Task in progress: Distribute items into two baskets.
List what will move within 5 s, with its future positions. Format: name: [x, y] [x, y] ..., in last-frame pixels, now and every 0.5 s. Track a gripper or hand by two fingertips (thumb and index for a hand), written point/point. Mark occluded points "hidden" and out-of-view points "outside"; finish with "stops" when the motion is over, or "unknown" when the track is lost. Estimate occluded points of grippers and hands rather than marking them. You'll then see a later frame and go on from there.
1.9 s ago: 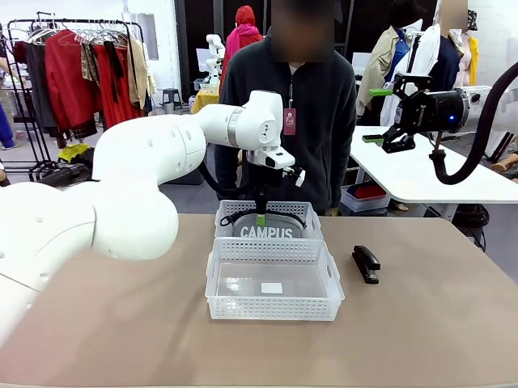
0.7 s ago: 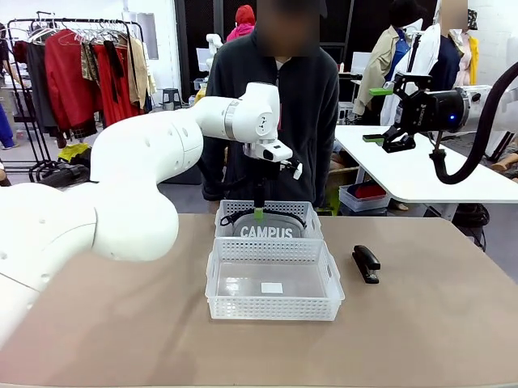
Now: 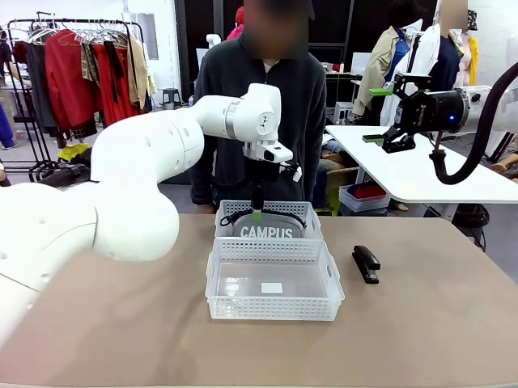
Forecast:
robot's left gripper: [257, 219]/[256, 207] [242, 207]/[242, 200] [221, 182]/[220, 178] [201, 151]/[198, 149] [183, 131]/[176, 131] [132, 148]/[126, 156] [130, 195]/[119, 197] [143, 206]/[130, 207] [152, 203]/[137, 212] [149, 154]/[141, 189] [162, 116]/[161, 156]

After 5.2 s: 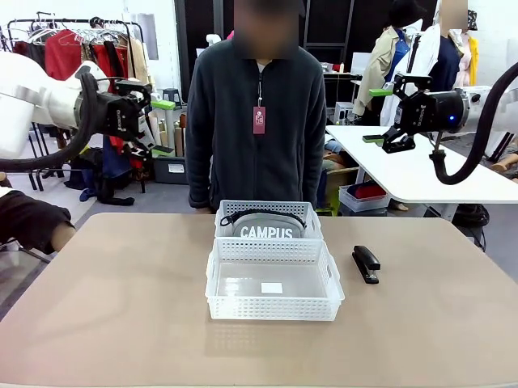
hand on the left: [209, 221]/[205, 230] [208, 221]/[204, 230] [209, 222]/[205, 231] [210, 223]/[206, 232] outside outside outside outside outside [220, 217]/[217, 226] [223, 218]/[220, 227]
hand on the right: outside outside outside outside outside outside [350, 213]/[365, 238] [347, 209]/[363, 236] [344, 206]/[362, 233] stops
robot's left gripper: [173, 110]/[172, 151] [187, 90]/[191, 133] [194, 94]/[194, 135] stops
robot's right gripper: [365, 137]/[370, 94] [365, 137]/[370, 94] [365, 137]/[370, 94] [365, 137]/[370, 94] [365, 137]/[370, 94] [365, 137]/[370, 94] [365, 137]/[370, 94] [365, 137]/[370, 94] [365, 137]/[370, 94] [361, 161]/[354, 125] [371, 176]/[350, 156]

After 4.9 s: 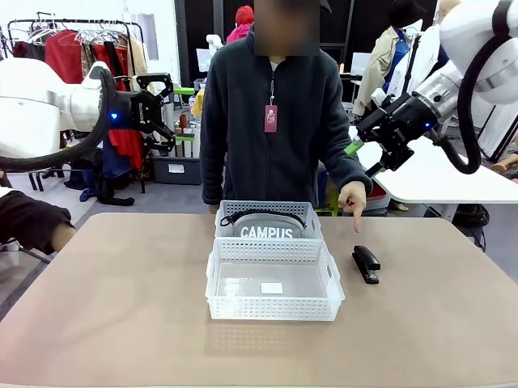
black stapler: [366, 264] [366, 264] [366, 264] [366, 264] [366, 264] [366, 264] [366, 264] [366, 264] [366, 264] [366, 264] [367, 248]
hand on the right: [341, 206]/[358, 232] [343, 205]/[358, 231] [342, 207]/[357, 232] [342, 207]/[358, 233] [343, 208]/[359, 234] [343, 207]/[359, 233] [342, 206]/[358, 232] [340, 205]/[355, 232] [339, 205]/[353, 231] [338, 205]/[352, 231] [332, 200]/[340, 218]
robot's right gripper: [368, 175]/[348, 153] [379, 179]/[355, 164] [380, 178]/[355, 164] [391, 188]/[366, 187] [400, 208]/[375, 211] [403, 210]/[377, 213] [405, 218]/[380, 223] [398, 239]/[372, 244] [385, 254]/[358, 257] [384, 262]/[363, 264] [376, 264]/[366, 264]

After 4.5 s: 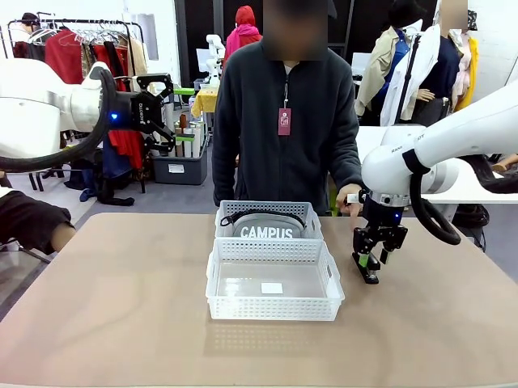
black stapler: [366, 264] [367, 248] [368, 233] [369, 218] [370, 210] [370, 201] [371, 186] [374, 159] [374, 147] [374, 138] [375, 129]
hand on the right: [338, 205]/[352, 231] [332, 200]/[340, 218] [326, 195]/[328, 204] [321, 193]/[319, 196] [319, 204]/[319, 209] [317, 216]/[319, 222] [316, 222]/[318, 230] [315, 222]/[317, 230] outside outside outside
robot's right gripper: [384, 262]/[363, 264] [376, 264]/[366, 264] [379, 248]/[369, 248] [381, 213]/[371, 213] [377, 205]/[367, 204] [377, 205]/[367, 204] [385, 184]/[374, 184] [386, 154]/[374, 155] [391, 135]/[379, 135] [388, 127]/[376, 126] [388, 127]/[376, 126]

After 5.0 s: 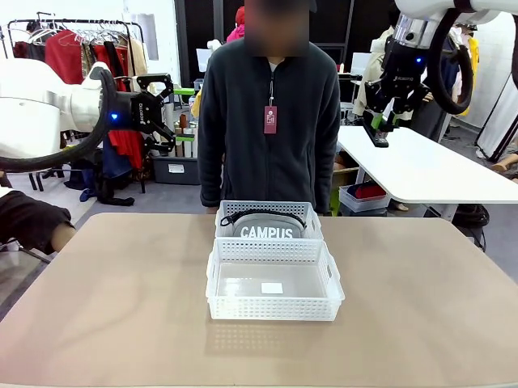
black stapler: [375, 129] [375, 129] [375, 129] [375, 129] [375, 129] [373, 130] [363, 134] [351, 148] [343, 158] [342, 162] [322, 170]
hand on the left: [219, 219]/[216, 228] [217, 219]/[214, 228] [215, 219]/[211, 228] [213, 219]/[209, 228] stops
hand on the right: outside outside outside [290, 175]/[293, 189] [282, 202]/[288, 224] [278, 212]/[285, 238] [278, 208]/[284, 235] [276, 205]/[284, 232] stops
robot's right gripper: [388, 127]/[376, 126] [388, 127]/[376, 126] [388, 127]/[376, 126] [388, 127]/[376, 126] [388, 127]/[376, 126] [388, 127]/[376, 126] [377, 128]/[366, 129] [366, 142]/[357, 145] [359, 155]/[352, 159] [358, 157]/[352, 162] [338, 162]/[334, 167]

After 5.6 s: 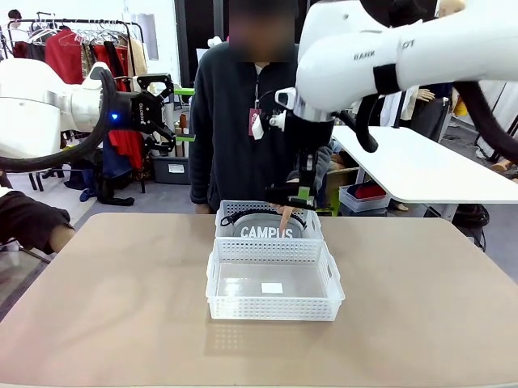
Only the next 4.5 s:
black stapler: [291, 196] [280, 220] [276, 242] [276, 248] [273, 255] [270, 266] [270, 277] stops
hand on the right: [274, 206]/[281, 233] [274, 207]/[281, 233] [275, 208]/[282, 234] [276, 208]/[284, 234] [281, 209]/[288, 234] [290, 211]/[295, 233] [306, 214]/[308, 229] outside outside outside
robot's right gripper: [304, 188]/[303, 195] [293, 211]/[293, 219] [287, 235]/[289, 243] [287, 240]/[289, 248] [284, 244]/[286, 252] [279, 259]/[282, 267] [279, 269]/[280, 277] [278, 268]/[280, 276] [278, 268]/[280, 277] [276, 260]/[280, 278]

